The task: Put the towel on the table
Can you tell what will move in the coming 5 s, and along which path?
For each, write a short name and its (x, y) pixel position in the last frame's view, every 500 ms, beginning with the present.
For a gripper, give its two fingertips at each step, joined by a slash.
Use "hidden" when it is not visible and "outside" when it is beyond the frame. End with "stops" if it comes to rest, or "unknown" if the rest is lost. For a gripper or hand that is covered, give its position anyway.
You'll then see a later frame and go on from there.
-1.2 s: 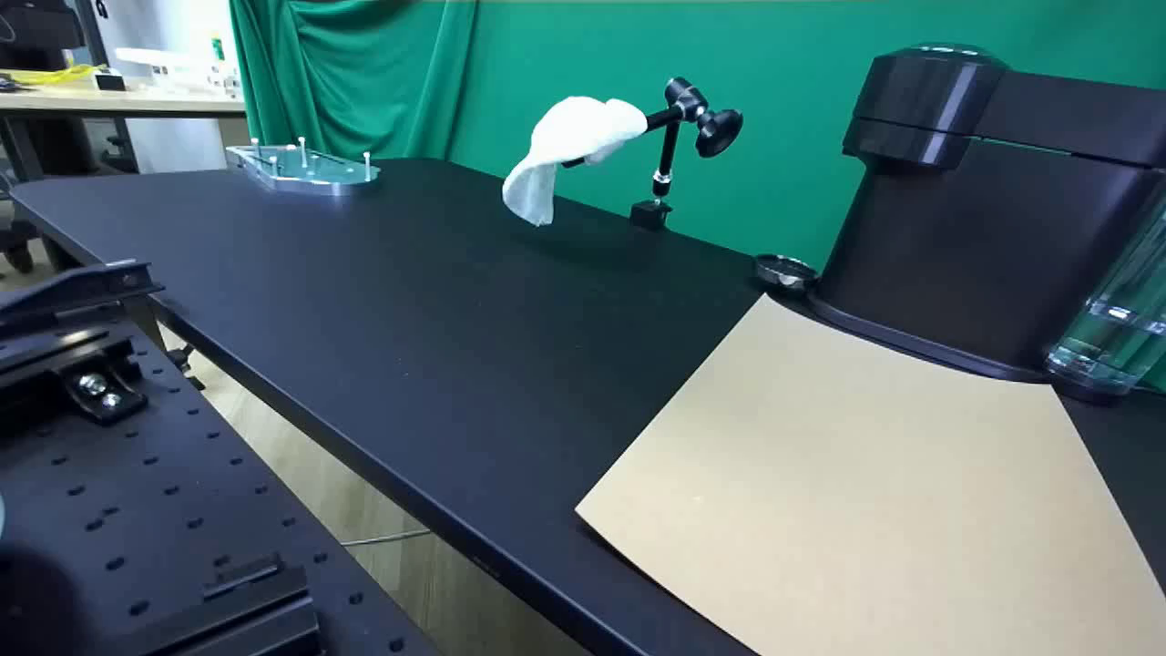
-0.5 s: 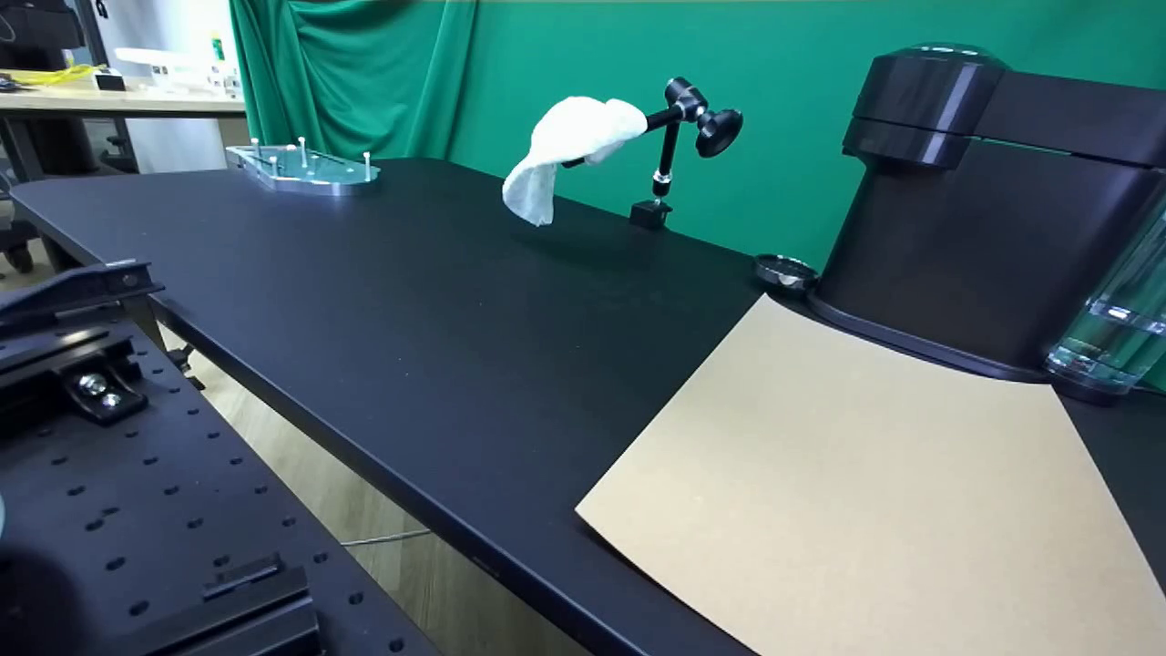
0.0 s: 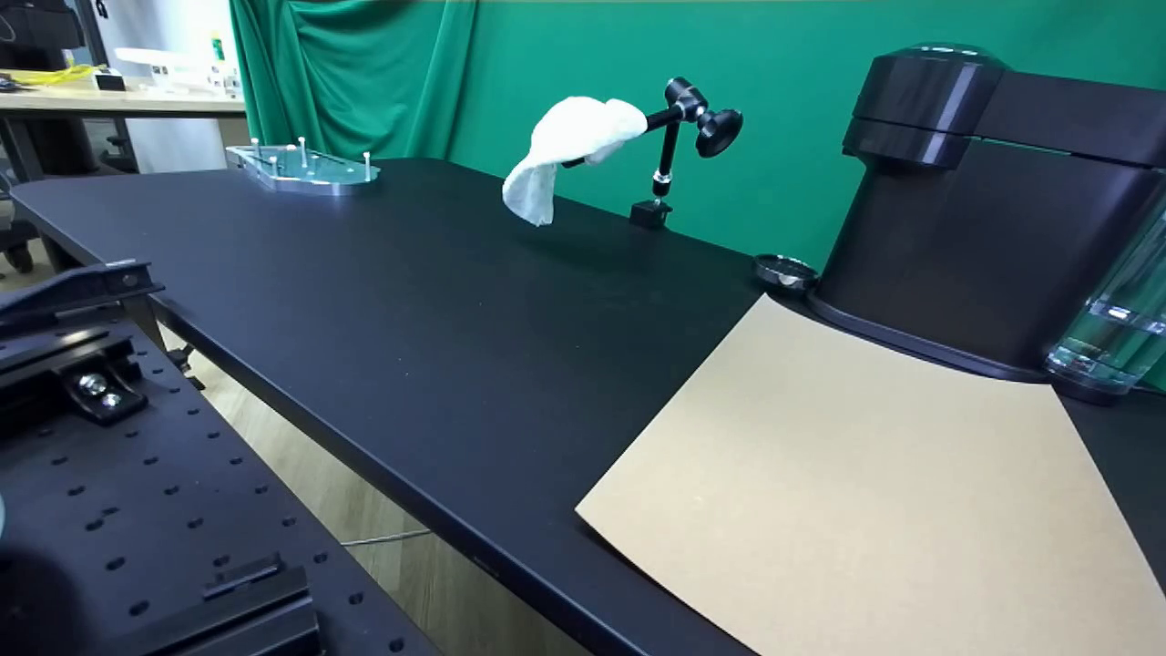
white towel: (565, 148) (565, 148) (565, 148) (565, 148) (565, 148) (566, 148) (566, 149) (572, 141) (588, 150) (597, 159) (578, 238)
black robot gripper: outside outside outside outside (603, 75)/(676, 97) (611, 88)/(658, 104) (619, 101)/(639, 111) (627, 87)/(631, 93) (632, 36)/(637, 40) outside outside

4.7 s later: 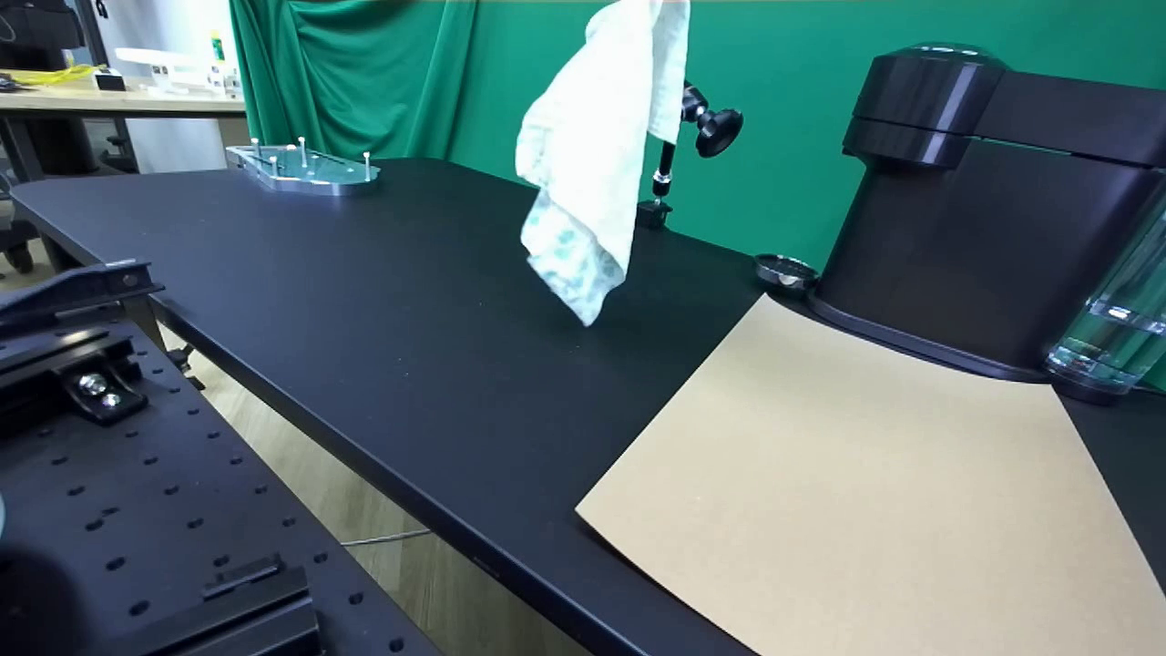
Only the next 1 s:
white towel: (594, 151) (563, 313) (561, 324)
black robot gripper: outside (623, 15)/(689, 18) (634, 32)/(752, 15)

